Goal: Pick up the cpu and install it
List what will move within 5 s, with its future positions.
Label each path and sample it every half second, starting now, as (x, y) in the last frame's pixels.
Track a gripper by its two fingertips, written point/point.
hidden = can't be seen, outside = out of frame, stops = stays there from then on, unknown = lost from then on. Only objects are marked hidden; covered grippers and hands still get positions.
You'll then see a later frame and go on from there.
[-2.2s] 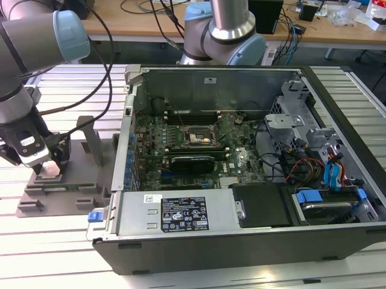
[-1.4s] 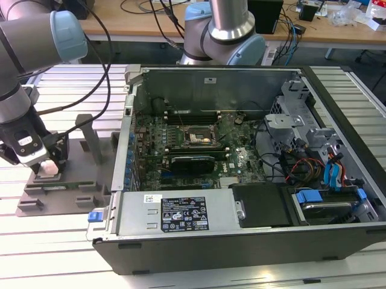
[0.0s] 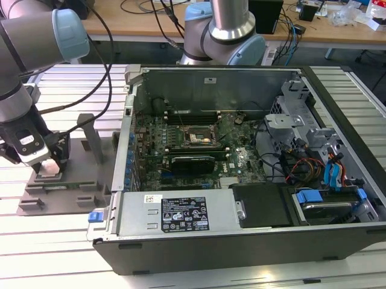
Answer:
silver square CPU: (49, 169) (49, 168) (48, 167) (47, 164) (45, 161) (43, 158) (40, 154) (37, 150) (34, 146) (29, 140) (25, 135)
gripper: (71, 175)/(51, 178) (71, 175)/(51, 178) (70, 174)/(51, 176) (69, 172)/(50, 175) (67, 169)/(47, 172) (66, 167)/(46, 170) (64, 164)/(43, 167) (62, 162)/(41, 164) (59, 157)/(37, 160) (56, 152)/(33, 155) (53, 147)/(30, 150)

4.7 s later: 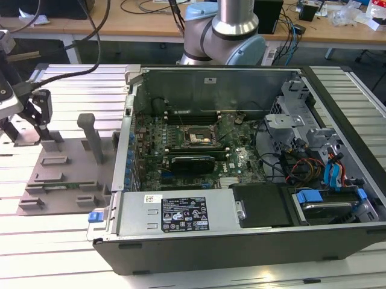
silver square CPU: (27, 137) (24, 134) (22, 130) (18, 125) (14, 118) (10, 111) (7, 103) (3, 96) (0, 89) (0, 85) (2, 82)
gripper: (54, 150)/(32, 153) (52, 147)/(29, 149) (50, 143)/(26, 146) (47, 140)/(23, 142) (44, 134)/(19, 137) (41, 130)/(15, 133) (37, 125)/(11, 127) (32, 117)/(5, 120) (27, 109)/outside (25, 107)/outside (29, 106)/(1, 109)

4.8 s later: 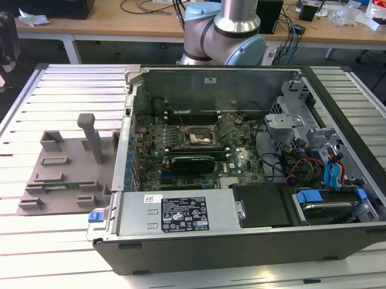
silver square CPU: (0, 82) (4, 82) (12, 83) (28, 83) (38, 83) (46, 82) (53, 82) (58, 82) (62, 83) (68, 83) (75, 83)
gripper: (26, 106)/outside (35, 106)/(7, 109) (47, 106)/(19, 109) (60, 106)/(32, 108) (69, 105)/(42, 108) (75, 105)/(47, 108) (81, 105)/(53, 108) (85, 105)/(58, 107) (89, 105)/(62, 107) (95, 105)/(68, 107) (101, 105)/(75, 107)

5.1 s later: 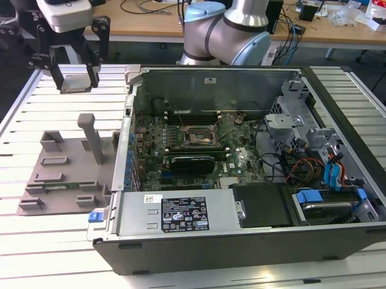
silver square CPU: (76, 83) (87, 84) (96, 86) (104, 88) (113, 90) (121, 92) (128, 94) (133, 95) (138, 97) (148, 97) (157, 98)
gripper: (102, 105)/(76, 107) (113, 105)/(86, 108) (118, 106)/(92, 109) (122, 107)/(97, 110) (137, 110)/(112, 113) (143, 111)/(118, 114) (145, 112)/(121, 115) (148, 113)/(124, 116) (153, 114)/(129, 116) (163, 113)/(139, 115) (170, 114)/(147, 116)

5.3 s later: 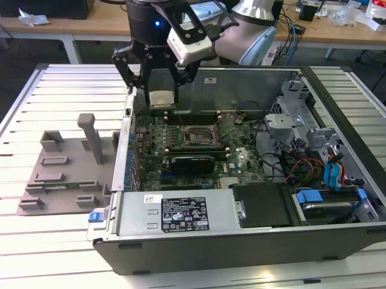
silver square CPU: (162, 99) (169, 102) (176, 104) (181, 105) (187, 107) (192, 109) (196, 110) (202, 112) (205, 113) stops
gripper: (175, 114)/(152, 117) (180, 116)/(158, 118) (188, 118)/(166, 120) (192, 119)/(170, 121) (197, 120)/(176, 122) (202, 121)/(180, 124) (206, 122)/(185, 125) (210, 123)/(189, 126) (213, 125)/(192, 127) (215, 123)/(195, 125) (215, 121)/(195, 123)

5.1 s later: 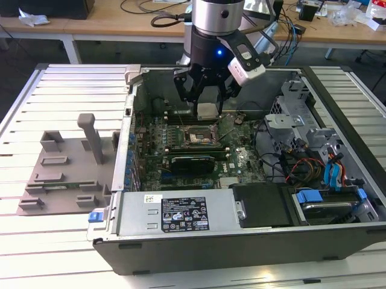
silver square CPU: (207, 111) (208, 112) (209, 114) (209, 115) stops
gripper: (215, 121)/(196, 124) (216, 122)/(197, 125) (217, 123)/(197, 125) (217, 124)/(198, 126) (218, 125)/(198, 128) (219, 126)/(199, 128) (219, 127)/(200, 129) (220, 128)/(201, 130) (220, 130)/(201, 132) (219, 129)/(200, 131) (218, 124)/(200, 126)

